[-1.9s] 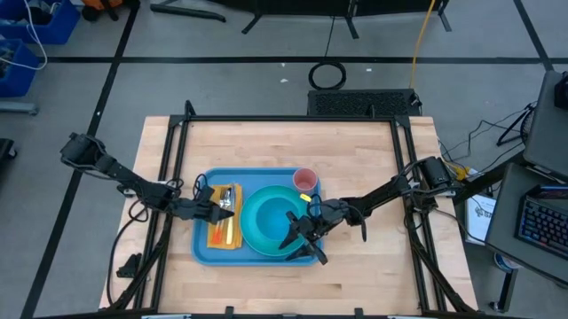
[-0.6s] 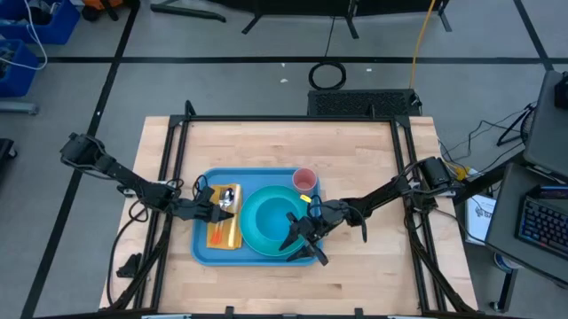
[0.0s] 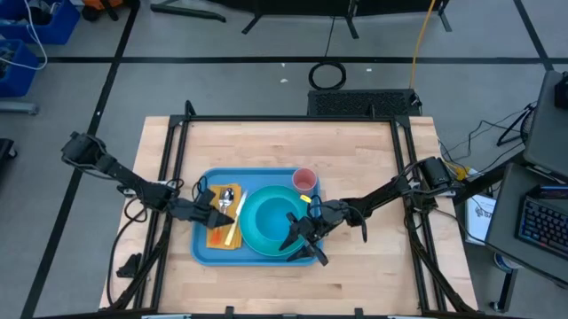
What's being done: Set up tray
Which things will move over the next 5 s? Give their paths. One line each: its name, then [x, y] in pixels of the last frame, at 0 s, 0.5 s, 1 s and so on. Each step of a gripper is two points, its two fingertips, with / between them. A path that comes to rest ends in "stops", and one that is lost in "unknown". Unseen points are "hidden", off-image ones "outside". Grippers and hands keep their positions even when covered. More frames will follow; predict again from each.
robot's left gripper: [233, 220]/[235, 222] [231, 230]/[230, 233] [229, 229]/[227, 234] [229, 229]/[227, 234] [228, 231]/[226, 236] [229, 227]/[227, 233] [231, 217]/[230, 224] [227, 213]/[227, 216] [212, 212]/[212, 213] [213, 224]/[213, 225] [218, 226]/[218, 232]
robot's right gripper: [286, 260]/[279, 251] [283, 258]/[278, 249] [277, 242]/[274, 231] [304, 225]/[304, 224] [349, 208]/[349, 208] [353, 196]/[353, 196] stops

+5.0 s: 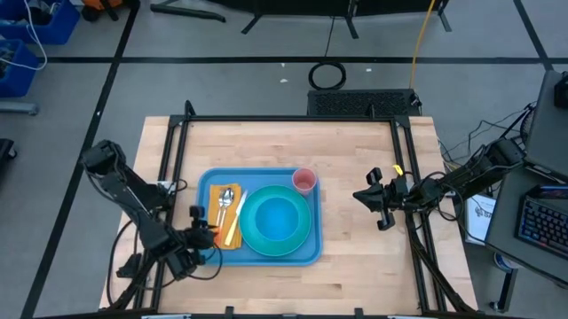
robot's left gripper: [218, 226]/[218, 232] [222, 236]/[219, 246] [225, 237]/[222, 248] stops

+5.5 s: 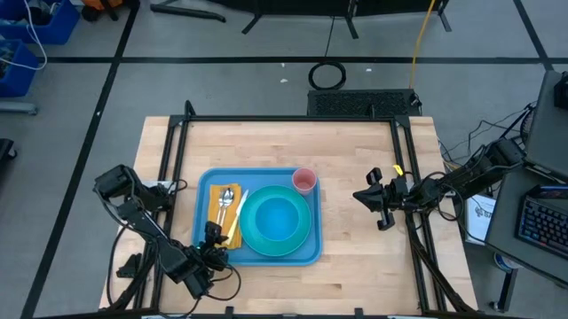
robot's left gripper: [228, 238]/[226, 247] [228, 237]/[226, 247] [229, 235]/[227, 245] [229, 238]/[228, 244] [229, 240]/[229, 242] [228, 242]/[228, 242] [227, 242]/[227, 244] [230, 238]/[230, 240] [232, 228]/[236, 236] [229, 221]/[234, 229] [229, 221]/[234, 230]

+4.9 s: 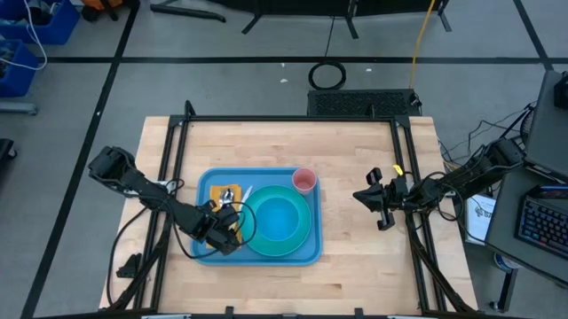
robot's left gripper: [229, 221]/[234, 230] [227, 221]/[232, 229] [228, 224]/[233, 233] [228, 227]/[231, 232] [227, 227]/[230, 231] [227, 226]/[230, 229] [229, 226]/[232, 229] [226, 225]/[230, 227] [225, 232]/[228, 233] stops

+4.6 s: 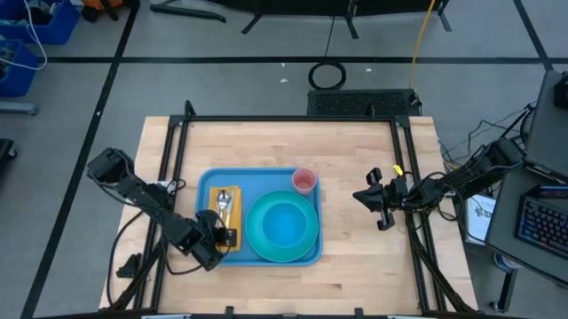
robot's left gripper: [223, 235]/[227, 235] [229, 236]/[234, 237] [230, 235]/[234, 236] [228, 235]/[233, 235] [228, 235]/[233, 236] [231, 238]/[236, 239] [229, 230]/[235, 232] stops

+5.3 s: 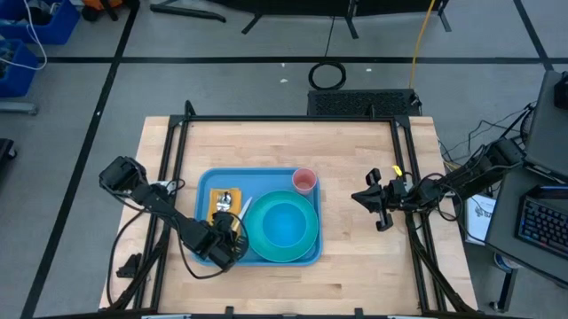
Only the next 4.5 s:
knife with pale yellow handle: [237, 224] [230, 220] stops
robot's left gripper: [232, 232]/[235, 234] [226, 229]/[229, 230] [224, 230]/[227, 230] [228, 229]/[231, 229] [229, 232]/[232, 232] [227, 232]/[237, 233] [226, 228]/[238, 231] [223, 225]/[234, 229] [236, 243]/[241, 255] [235, 267]/[234, 286]

